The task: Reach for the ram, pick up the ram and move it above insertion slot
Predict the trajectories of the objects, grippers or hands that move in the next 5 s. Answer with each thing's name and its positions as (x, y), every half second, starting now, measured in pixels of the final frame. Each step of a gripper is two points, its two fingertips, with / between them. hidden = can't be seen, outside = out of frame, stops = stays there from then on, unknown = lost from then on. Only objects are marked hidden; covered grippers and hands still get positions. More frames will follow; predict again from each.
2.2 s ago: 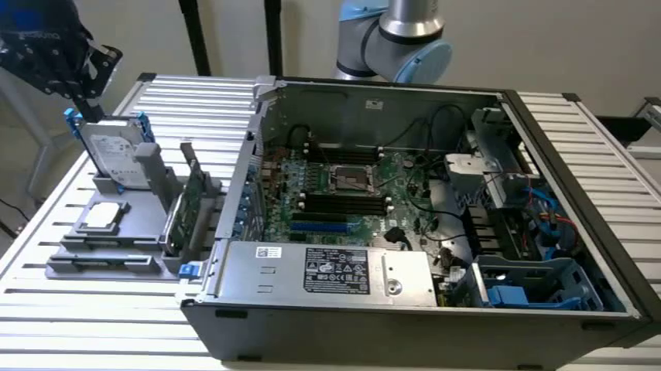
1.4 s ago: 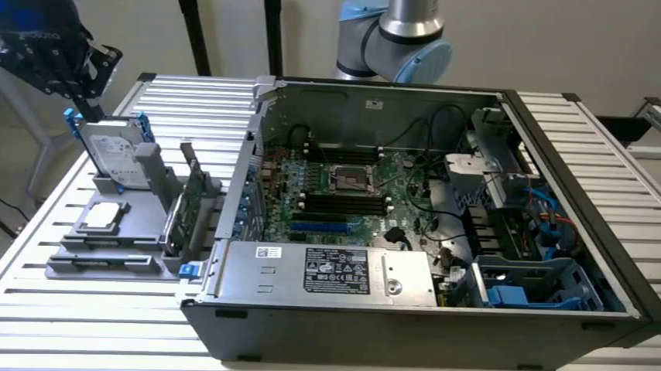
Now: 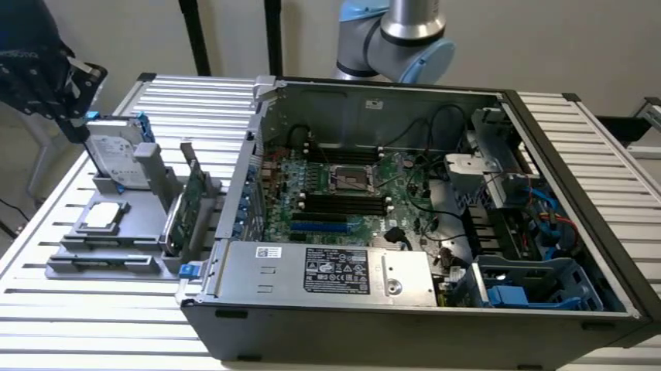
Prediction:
gripper: (84, 139)/(83, 139) (76, 155)/(76, 155) (70, 173)/(70, 173) (69, 178)/(68, 178) stops

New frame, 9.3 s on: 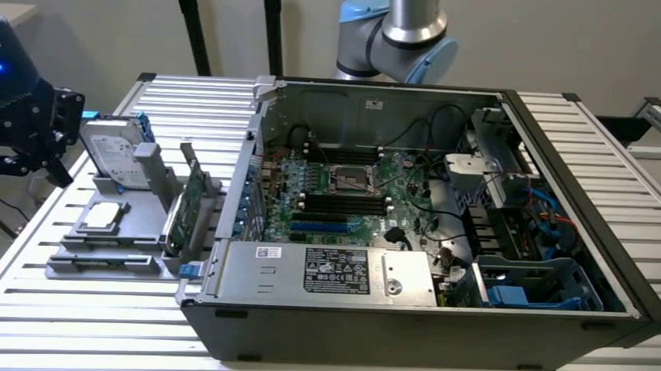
gripper: (64, 183)/(64, 184) (64, 185)/(64, 185) (65, 186)/(64, 186) (65, 187)/(65, 188) (67, 189)/(67, 190) (70, 192)/(70, 192) (72, 192)/(71, 193) (74, 189)/(70, 197) (78, 187)/(68, 206) (79, 191)/(67, 212) (81, 196)/(70, 216)

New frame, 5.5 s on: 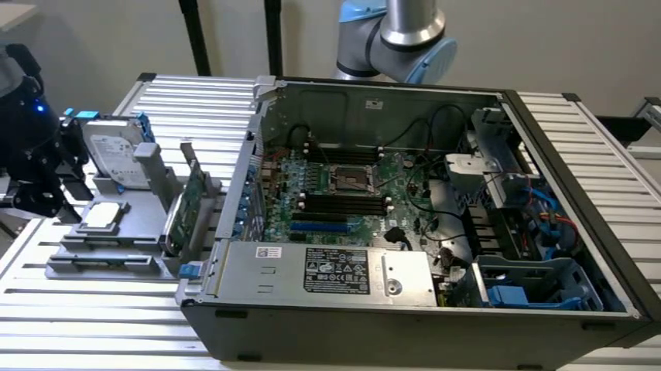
gripper: (84, 200)/(73, 221) (87, 206)/(76, 226) (89, 212)/(78, 233) (90, 219)/(80, 240) (92, 226)/(82, 247) (95, 232)/(84, 253) (97, 236)/(87, 258) (100, 240)/(90, 261) (103, 244)/(93, 265) (105, 248)/(96, 268) (108, 251)/(99, 271)

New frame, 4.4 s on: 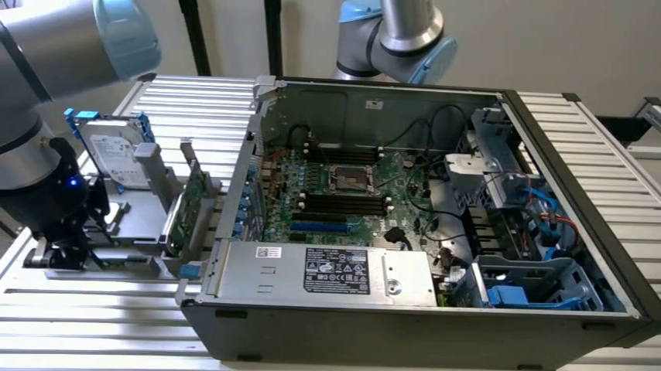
gripper: (105, 247)/(95, 268) (107, 250)/(98, 271) (110, 252)/(101, 273) (112, 253)/(103, 273) (111, 253)/(103, 274) (111, 254)/(102, 274) (110, 256)/(103, 272) (107, 263)/(106, 266) stops

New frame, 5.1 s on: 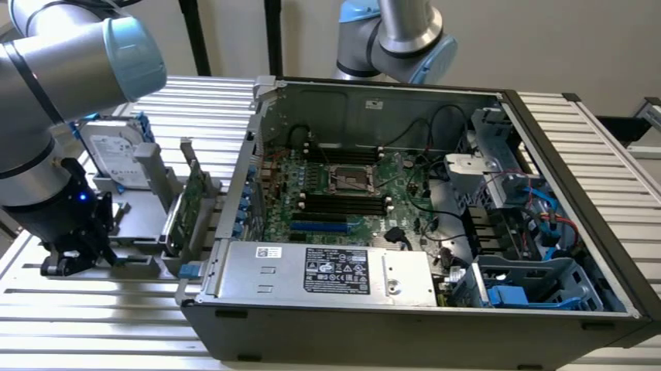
green RAM stick: (102, 262) (101, 261) (101, 261) (100, 260) (99, 260) (93, 255) (87, 247) (83, 238) (84, 227) (86, 216) (89, 204)
gripper: (108, 263)/(107, 265) (108, 263)/(107, 265) (108, 263)/(107, 265) (107, 262)/(106, 265) (106, 260)/(104, 263) (102, 256)/(101, 259) (96, 248)/(95, 251) (90, 239)/(89, 241) (91, 229)/(90, 231) (94, 218)/(93, 221) (98, 207)/(96, 209)

